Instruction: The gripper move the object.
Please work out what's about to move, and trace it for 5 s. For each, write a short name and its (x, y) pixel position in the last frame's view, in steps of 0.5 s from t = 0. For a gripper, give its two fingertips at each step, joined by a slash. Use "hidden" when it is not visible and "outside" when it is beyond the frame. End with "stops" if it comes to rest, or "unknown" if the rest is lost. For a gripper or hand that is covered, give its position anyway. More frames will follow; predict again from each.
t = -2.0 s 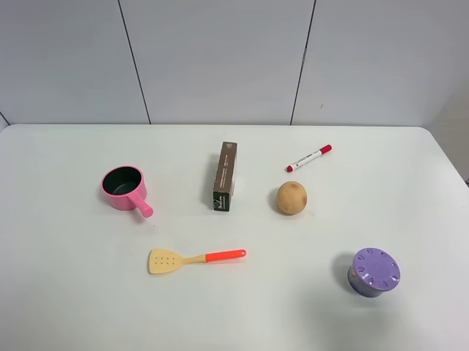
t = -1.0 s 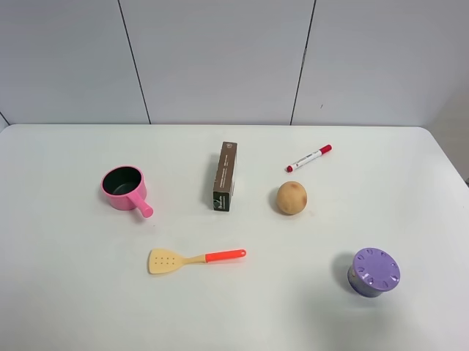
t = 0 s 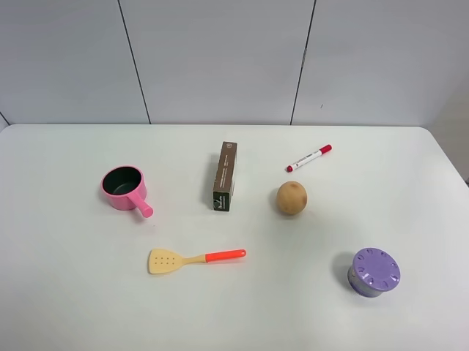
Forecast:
brown rectangular box: (225, 176) (225, 176) (225, 176) (225, 176) (225, 176) (225, 176) (225, 176) (225, 176) (226, 175) (227, 173) (235, 155)
black robot gripper: outside (371, 123)/(440, 138) (273, 108)/(338, 123) (214, 119)/(277, 130) (209, 147)/(265, 155) (206, 165)/(257, 176) (199, 171)/(246, 182) (205, 173)/(243, 182) (212, 176)/(239, 182) (218, 177)/(236, 180) (224, 161)/(245, 163)

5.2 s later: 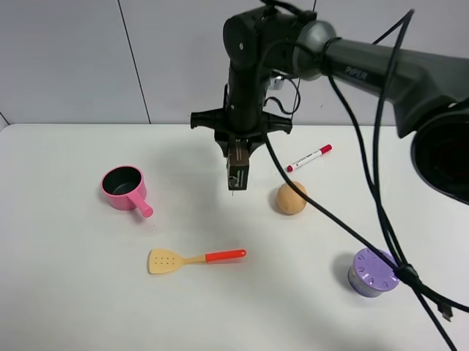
brown rectangular box: (238, 150) (261, 119) (284, 88) (344, 98) (407, 140) (415, 172) (390, 182) (370, 194) (366, 196) stops
black robot gripper: (226, 156)/(248, 158) (250, 128)/(272, 128) (274, 99)/(297, 98) (333, 110)/(358, 108) (393, 150)/(419, 147) (403, 181)/(427, 178) (380, 191)/(400, 189) (362, 200)/(380, 199) (355, 203)/(378, 202) (343, 206)/(393, 208) (361, 187)/(419, 187)

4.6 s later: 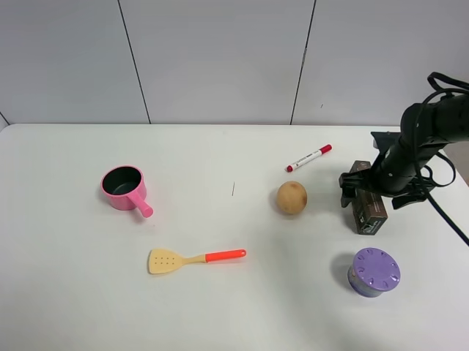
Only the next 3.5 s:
black robot gripper: (343, 207)/(395, 209) (369, 180)/(428, 179) (427, 152)/(459, 153) outside outside outside outside outside

